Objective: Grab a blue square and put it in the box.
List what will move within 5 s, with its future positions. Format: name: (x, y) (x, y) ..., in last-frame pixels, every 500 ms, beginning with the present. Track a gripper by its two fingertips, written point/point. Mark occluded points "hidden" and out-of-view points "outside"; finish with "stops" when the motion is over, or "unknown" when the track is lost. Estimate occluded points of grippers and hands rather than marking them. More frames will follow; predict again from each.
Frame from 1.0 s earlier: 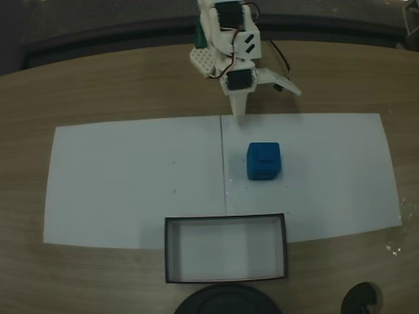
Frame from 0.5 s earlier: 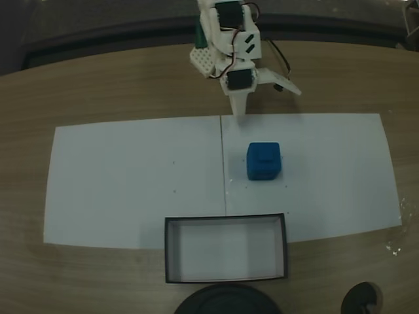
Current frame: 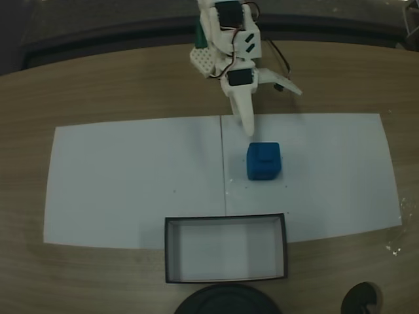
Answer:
blue block: (264, 161) (264, 161) (264, 161) (264, 161) (264, 161) (264, 161) (260, 161) (256, 160) (244, 184) (232, 226) (239, 237)
white robot gripper: (250, 135)/(240, 122) (255, 110)/(244, 118) (271, 129)/(259, 121) (288, 148)/(275, 125) (286, 166)/(275, 135) (272, 184)/(266, 150) (262, 184)/(257, 157) (253, 179)/(249, 162) (238, 200)/(236, 182) (225, 244)/(226, 215) (230, 231)/(230, 210)

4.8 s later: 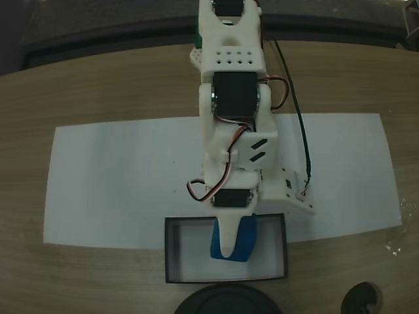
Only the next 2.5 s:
blue block: (234, 235) (246, 239) stops
white robot gripper: (227, 256)/(227, 226) (235, 193)/(234, 185) (233, 23)/(232, 24) (230, 57)/(229, 58) (229, 104)/(228, 102) (228, 132)/(227, 128)

